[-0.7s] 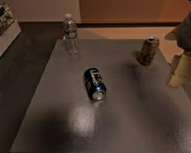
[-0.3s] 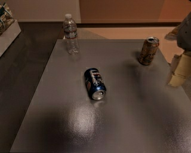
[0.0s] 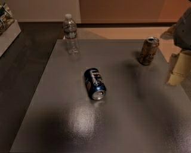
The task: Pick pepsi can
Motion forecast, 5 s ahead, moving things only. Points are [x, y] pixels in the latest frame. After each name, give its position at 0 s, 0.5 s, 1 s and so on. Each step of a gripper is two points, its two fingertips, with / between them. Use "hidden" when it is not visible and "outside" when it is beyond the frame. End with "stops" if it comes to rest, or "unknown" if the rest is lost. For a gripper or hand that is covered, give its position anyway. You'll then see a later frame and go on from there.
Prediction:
blue Pepsi can: [95, 84] [95, 84] [95, 84] [95, 84] [95, 84] [95, 84] [95, 84] [95, 84] [97, 84] [98, 81] [97, 75]
robot gripper: [161, 37]/[169, 86] [141, 37]/[159, 86] [122, 40]/[149, 86] [104, 46]/[140, 84] [91, 53]/[133, 81] [82, 60]/[128, 79] [76, 67]/[124, 80] [75, 78]/[125, 84] [81, 86]/[118, 88] [86, 89]/[111, 89] [85, 81]/[109, 83]

